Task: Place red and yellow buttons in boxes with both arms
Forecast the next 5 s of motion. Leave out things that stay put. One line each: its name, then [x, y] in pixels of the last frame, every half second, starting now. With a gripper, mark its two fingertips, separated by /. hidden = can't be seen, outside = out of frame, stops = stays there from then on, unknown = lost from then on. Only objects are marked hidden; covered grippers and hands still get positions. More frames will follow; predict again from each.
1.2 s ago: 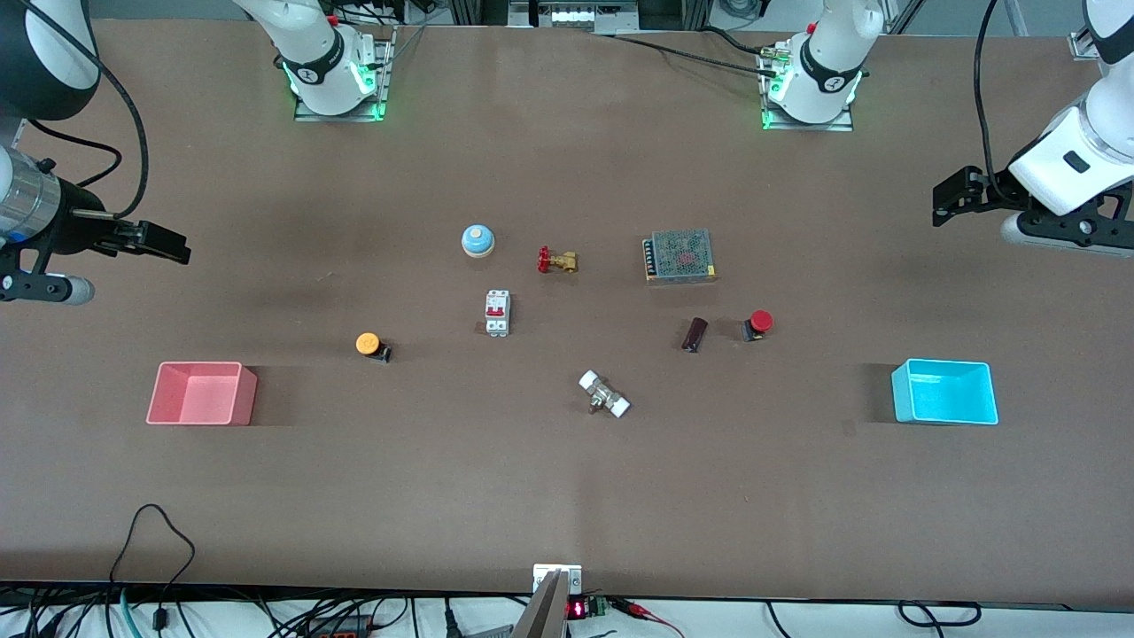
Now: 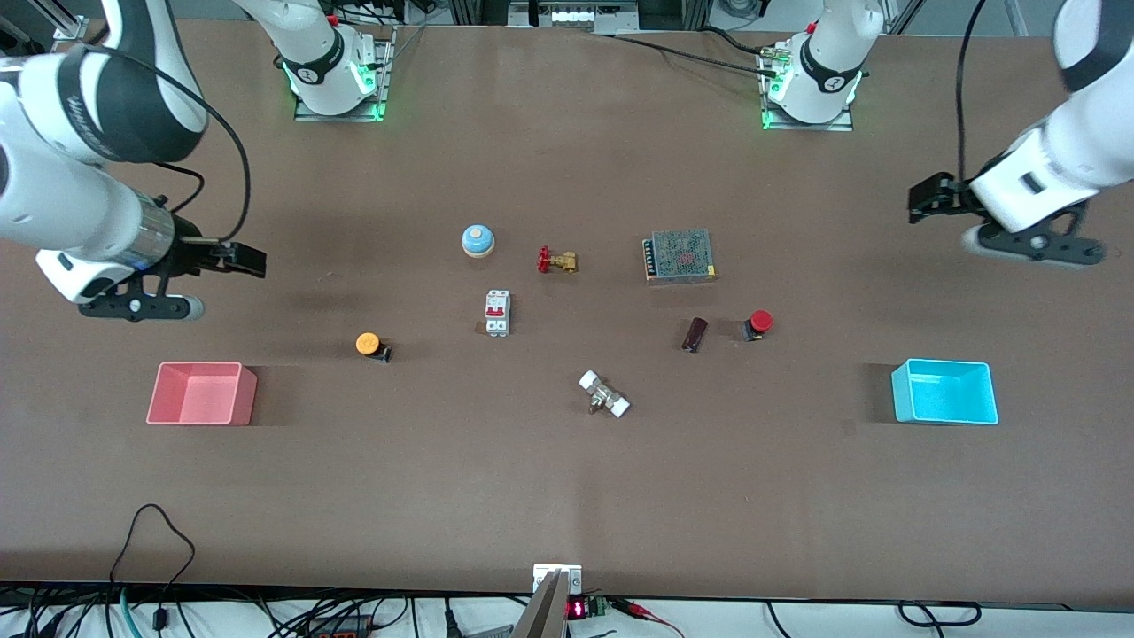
yellow push button: [372, 347] [372, 347] [372, 347] [372, 347] [372, 347] [372, 347] [372, 347] [372, 347] [358, 347] [264, 347] [200, 359]
red push button: [757, 326] [757, 326] [757, 326] [757, 326] hidden hidden hidden hidden hidden [958, 392] [950, 397]
robot's left gripper: [913, 219]/[980, 229] [818, 264]/[877, 269] [759, 316]/[809, 315] [733, 327]/[780, 324] [731, 332]/[776, 331] [733, 333]/[773, 331] [742, 334]/[760, 334] [782, 342]/[802, 340] [866, 370]/[891, 369] [956, 398]/[979, 399] [938, 404]/[957, 406]
robot's right gripper: [199, 269]/[259, 271] [259, 307]/[312, 313] [298, 330]/[346, 337] [323, 341]/[370, 347] [334, 351]/[381, 354] [348, 349]/[394, 350] [350, 349]/[395, 349] [363, 350]/[387, 350] [352, 354]/[373, 354] [247, 345]/[272, 343] [167, 355]/[192, 354]

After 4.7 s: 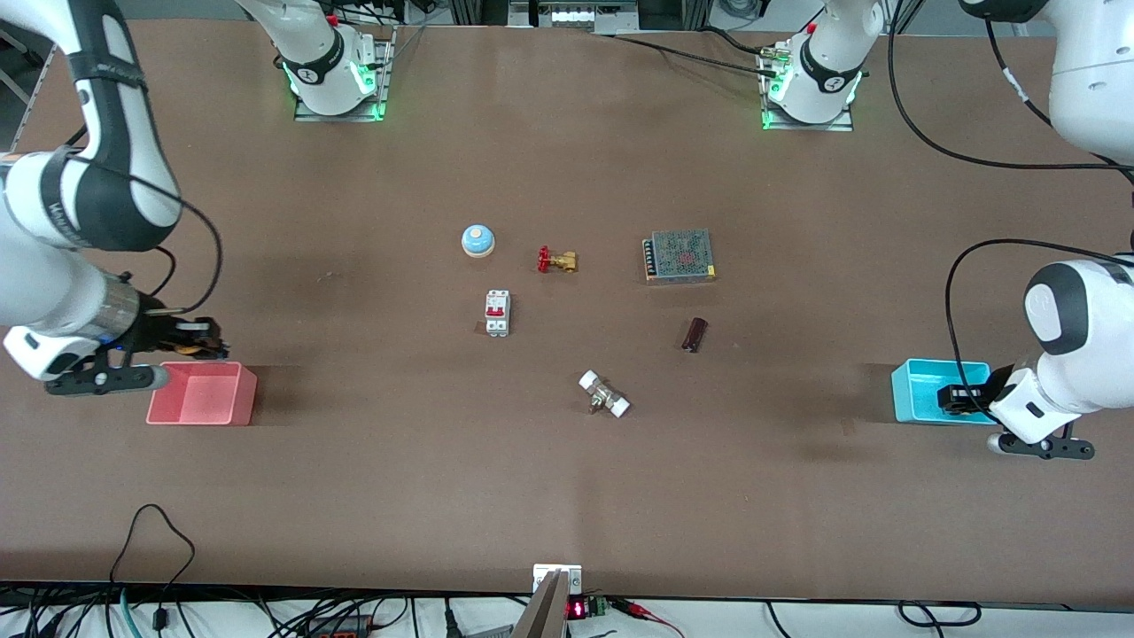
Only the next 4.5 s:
yellow push button: [209, 347] [191, 369] [187, 384] [203, 385] stops
robot's left gripper: [945, 406]/[965, 408] [931, 400]/[950, 402] [931, 394]/[949, 395] [922, 395]/[950, 397] [924, 389]/[970, 393] [947, 368]/[1003, 376] [912, 300]/[979, 305] [937, 262]/[1013, 267] [926, 224]/[1000, 229] [922, 224]/[995, 229]
robot's right gripper: [189, 349]/[214, 347] [170, 368]/[194, 366] [171, 384]/[193, 383] [192, 388]/[213, 387] [201, 389]/[221, 388] [196, 389]/[226, 387] [174, 386]/[223, 381] [139, 329]/[196, 324] [126, 256]/[191, 251] [140, 250]/[205, 250]

